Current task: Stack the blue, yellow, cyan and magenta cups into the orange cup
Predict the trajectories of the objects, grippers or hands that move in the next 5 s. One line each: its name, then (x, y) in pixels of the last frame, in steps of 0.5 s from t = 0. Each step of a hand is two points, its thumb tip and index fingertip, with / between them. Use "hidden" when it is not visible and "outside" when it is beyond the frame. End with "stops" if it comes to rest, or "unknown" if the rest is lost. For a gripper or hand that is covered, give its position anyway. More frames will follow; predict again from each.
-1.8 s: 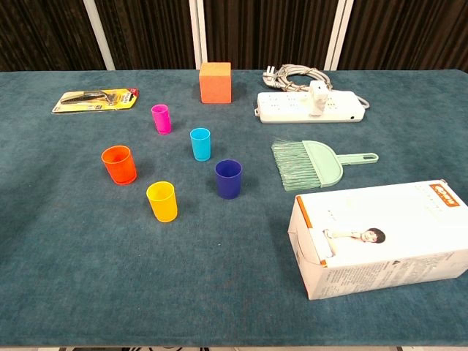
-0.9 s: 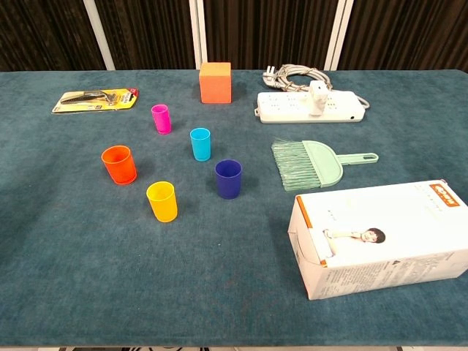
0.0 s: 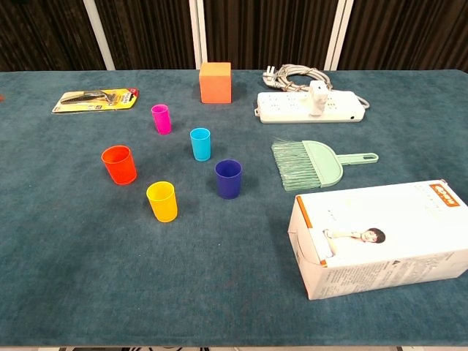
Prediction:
dark blue cup: (228, 179) (228, 179) (228, 179) (228, 179) (228, 179) (227, 180) (227, 177) (214, 137) (159, 108) (121, 117) (114, 132)
silver robot hand: outside (189, 153)/(239, 91) (196, 172)/(238, 122) (204, 188)/(235, 151) (212, 191)/(237, 161) (218, 190)/(237, 164) (221, 183)/(237, 161) (207, 143)/(224, 119) (151, 114)/(168, 90) (112, 122)/(129, 101) (106, 137)/(122, 117)

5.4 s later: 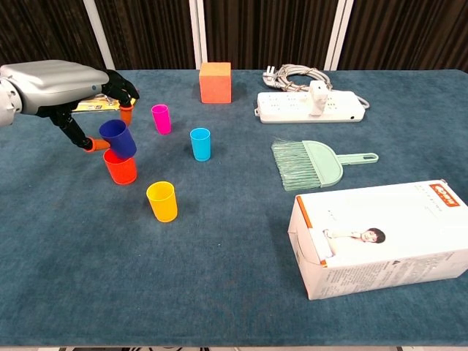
dark blue cup: (118, 139) (117, 150) (119, 163) stops
yellow cup: (162, 201) (162, 201) (162, 201) (162, 201) (162, 201) (162, 201) (162, 201) (161, 201) (159, 173) (122, 134) (97, 125)
silver robot hand: (110, 144)/(127, 125) (105, 148)/(126, 126) (109, 150)/(140, 116) (122, 163)/(162, 122) (133, 188)/(173, 151) (143, 207)/(180, 175) (149, 210)/(176, 187) (152, 207)/(172, 190) (149, 179)/(168, 161) (112, 138)/(131, 120) (89, 129)/(105, 112)

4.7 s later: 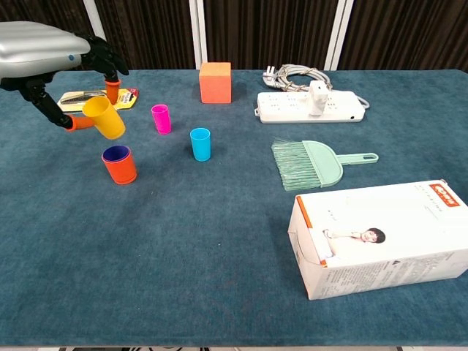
yellow cup: (104, 117) (93, 130) (104, 136) (107, 142) (115, 156) (118, 162) stops
cyan cup: (200, 144) (200, 144) (200, 144) (200, 144) (200, 144) (200, 144) (200, 144) (200, 144) (200, 144) (200, 144) (194, 132)
silver robot hand: (94, 121)/(113, 103) (85, 135)/(100, 118) (96, 140)/(112, 124) (99, 148)/(116, 132) (107, 145)/(135, 115) (140, 125)/(170, 89) (172, 130)/(198, 100) (192, 143)/(212, 122) (195, 146)/(210, 130) (197, 146)/(209, 134) (191, 135)/(204, 123)

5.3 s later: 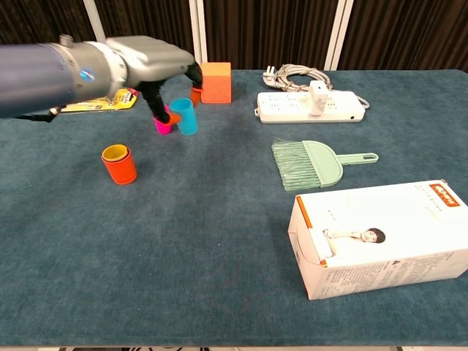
cyan cup: (184, 116) (127, 113) (119, 127) (113, 134) (112, 147) (118, 160) stops
silver robot hand: (181, 118)/(195, 106) (121, 115)/(137, 102) (113, 130)/(129, 117) (107, 137)/(123, 124) (102, 142)/(121, 127) (104, 142)/(131, 115) (116, 125)/(145, 90) (139, 109)/(157, 85) (150, 116)/(164, 98) (154, 120)/(164, 105) (155, 119)/(162, 108)

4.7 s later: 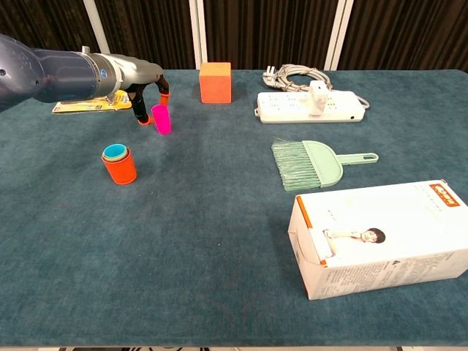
magenta cup: (162, 119) (160, 119) (156, 109) (108, 93) (86, 98) (94, 121) (102, 131) (112, 148) (117, 158) stops
silver robot hand: (155, 120)/(163, 108) (155, 118)/(162, 109) (150, 108)/(157, 98) (98, 91)/(111, 80) (73, 95)/(89, 85) (82, 119)/(98, 109) (91, 130)/(107, 120) (96, 140)/(119, 123) (88, 127)/(121, 92) (78, 110)/(117, 60) outside

